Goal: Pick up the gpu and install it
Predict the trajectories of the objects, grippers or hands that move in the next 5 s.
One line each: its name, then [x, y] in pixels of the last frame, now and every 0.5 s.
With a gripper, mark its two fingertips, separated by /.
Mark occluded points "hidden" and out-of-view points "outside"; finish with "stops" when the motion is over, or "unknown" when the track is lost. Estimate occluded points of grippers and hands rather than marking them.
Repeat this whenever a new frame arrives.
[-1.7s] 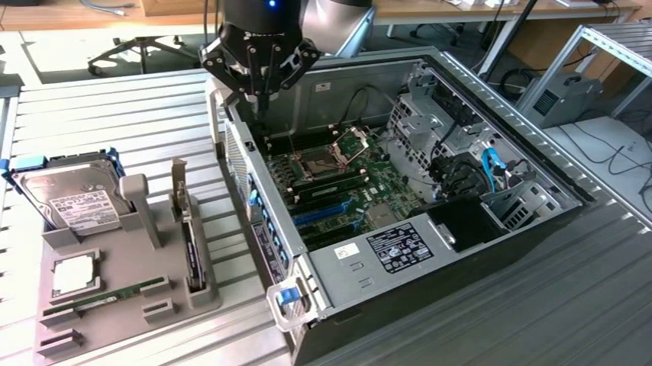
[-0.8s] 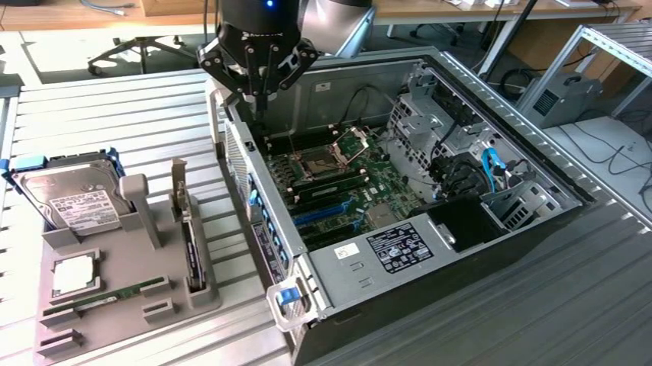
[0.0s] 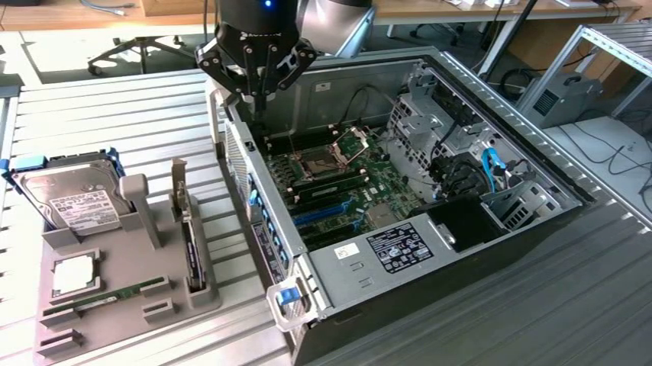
gripper: [260, 114]/[259, 115] [259, 115]/[259, 115] [258, 115]/[258, 115] [257, 115]/[257, 115] [256, 115]/[256, 115] [255, 115]/[255, 115] [252, 116]/[251, 116] [245, 117]/[245, 117] stops

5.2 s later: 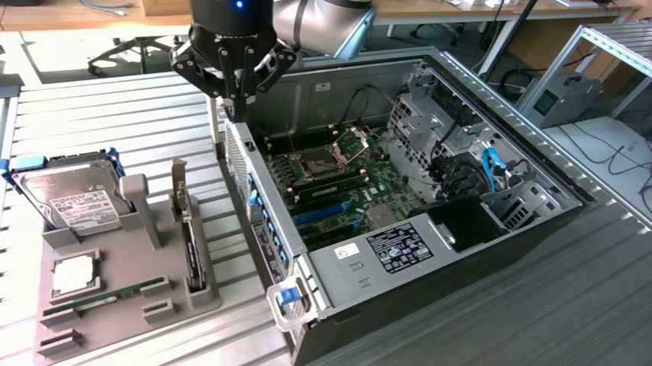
gripper: [241, 118]/[240, 118] [239, 118]/[239, 118] [238, 118]/[237, 118] [235, 119]/[235, 119] [232, 119]/[232, 119] [229, 120]/[228, 120] [225, 120]/[225, 120] [223, 121]/[223, 121] [221, 121]/[220, 121] [218, 122]/[217, 122] [216, 122]/[215, 122]

